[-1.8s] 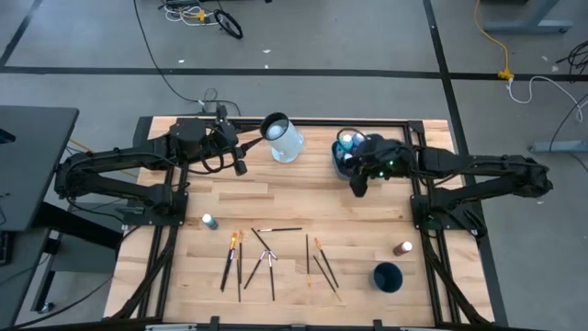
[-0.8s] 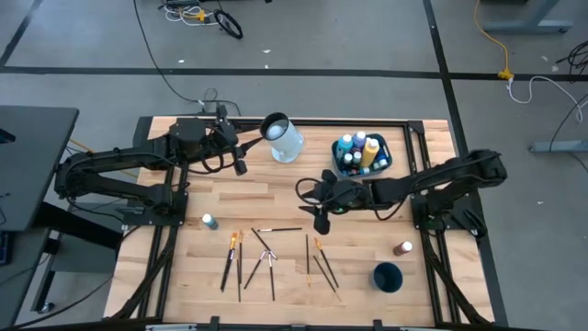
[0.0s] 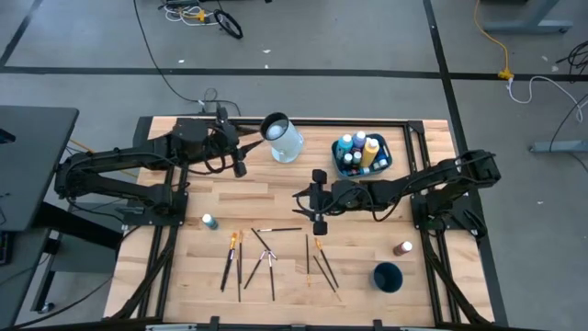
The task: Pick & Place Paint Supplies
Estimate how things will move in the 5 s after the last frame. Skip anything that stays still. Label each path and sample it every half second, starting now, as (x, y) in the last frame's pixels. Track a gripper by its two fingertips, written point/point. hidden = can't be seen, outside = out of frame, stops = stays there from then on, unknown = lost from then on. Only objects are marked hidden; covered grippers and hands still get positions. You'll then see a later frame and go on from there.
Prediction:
robot's left gripper: (259, 131)/(263, 141) (229, 174)/(232, 181) (220, 196)/(223, 206) (219, 200)/(223, 211) (216, 204)/(220, 215) (213, 211)/(216, 221) (214, 214)/(217, 224) (211, 219)/(214, 229) (206, 220)/(209, 231) (202, 221)/(204, 231) (227, 222)/(227, 229)

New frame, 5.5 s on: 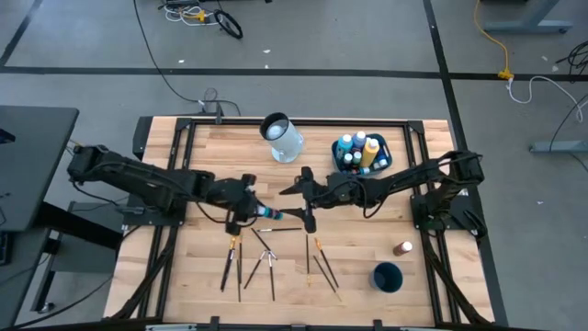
teal paint bottle with white cap: (269, 212) (284, 206) (289, 202) (300, 194) (324, 175) (342, 163) stops
robot's left gripper: (264, 207)/(262, 215) (286, 200)/(282, 208) (291, 195)/(288, 203) (295, 184)/(292, 197) (278, 134)/(282, 148) (277, 126)/(280, 140) stops
robot's right gripper: (280, 210)/(280, 194) (285, 210)/(285, 195) (289, 208)/(290, 195) (297, 199)/(299, 190) (324, 168)/(329, 160) (337, 160)/(343, 154) (335, 160)/(341, 154) (332, 160)/(339, 154) (332, 158)/(340, 150) (332, 178)/(336, 166) (366, 227)/(364, 215)

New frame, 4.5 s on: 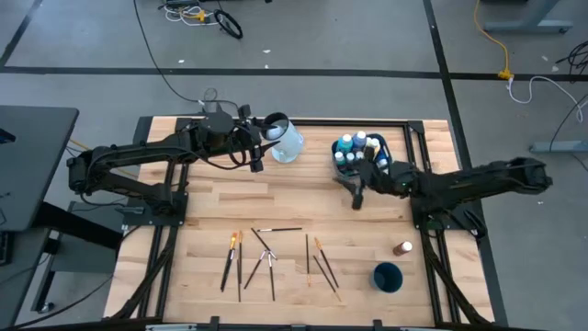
dark red paint bottle with white cap: (402, 248) (402, 248) hidden hidden hidden hidden hidden (356, 167) (351, 165) stops
robot's right gripper: (332, 178)/(336, 166) (366, 227)/(364, 215) (400, 250)/(398, 237) (407, 250)/(403, 238) (409, 253)/(406, 242) (403, 251)/(401, 243) (377, 209)/(377, 201) (364, 173)/(365, 166) (357, 167)/(358, 161) (358, 169)/(359, 163) (357, 161)/(358, 152)

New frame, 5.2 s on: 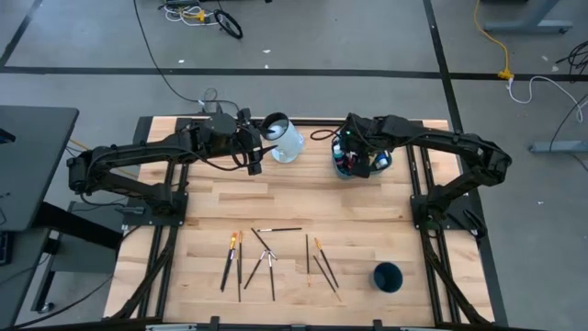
black paintbrush with orange bristles: (326, 262) (326, 262) (326, 262) (326, 262) (326, 262) (326, 262) (327, 262) (328, 261) (331, 255) (335, 244) (341, 238)
robot's left gripper: (274, 132)/(277, 145) (274, 132)/(277, 145) (278, 140)/(279, 153) (277, 140)/(279, 153) (277, 141)/(278, 154) (276, 143)/(278, 156) (276, 145)/(278, 157) (276, 157)/(278, 169) stops
robot's right gripper: (355, 158)/(357, 148) (362, 158)/(364, 148) (343, 176)/(346, 167) (316, 206)/(317, 197) (320, 231)/(322, 223) (320, 250)/(323, 242) (321, 250)/(323, 242) (316, 248)/(319, 239) (315, 240)/(316, 237) (315, 232)/(315, 232) (338, 231)/(338, 231)

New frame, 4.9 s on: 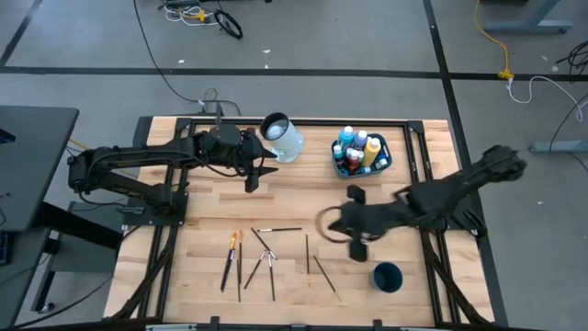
black paintbrush with orange bristles: (338, 235) (353, 249) (368, 262) (379, 273) (380, 270) (380, 270) (380, 270) hidden hidden hidden hidden
dark blue cup: (386, 277) (386, 277) (386, 277) (386, 277) (386, 277) (386, 277) (386, 277) (378, 270) (345, 243) (337, 219) (331, 205)
robot's left gripper: (277, 157)/(278, 169) (279, 154)/(280, 166) (278, 154)/(281, 165) (281, 144)/(284, 155) (281, 144)/(284, 155) (280, 141)/(284, 152) (275, 132)/(281, 142) (278, 134)/(283, 145) (279, 130)/(284, 143) (275, 137)/(279, 150) (275, 139)/(278, 152)
robot's right gripper: (329, 228)/(329, 228) (362, 241)/(362, 241) (373, 257)/(373, 257) (380, 273)/(377, 270) (372, 264)/(367, 254) (379, 263)/(375, 256) (384, 268)/(378, 258) (379, 266)/(376, 262) (340, 220)/(340, 220) (323, 200)/(323, 200) (327, 200)/(326, 199)

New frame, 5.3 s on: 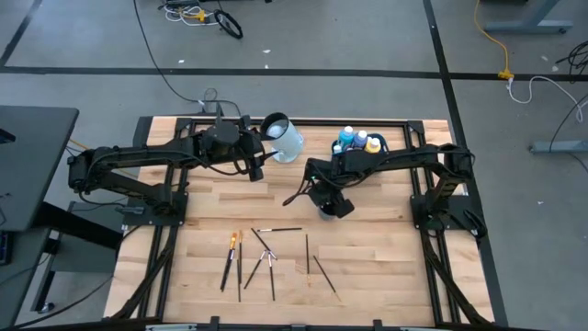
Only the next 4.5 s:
robot's left gripper: (275, 139)/(278, 151) (275, 139)/(278, 151) (275, 139)/(278, 151) (275, 139)/(278, 151) (278, 132)/(282, 145) (281, 138)/(284, 151) (254, 174)/(259, 182) (230, 199)/(236, 205) (231, 227)/(237, 233) (235, 234)/(241, 241)
robot's right gripper: (323, 201)/(322, 198) (326, 197)/(322, 189) (329, 194)/(325, 185) (328, 213)/(325, 204) (333, 211)/(330, 201) (332, 201)/(331, 190) stops

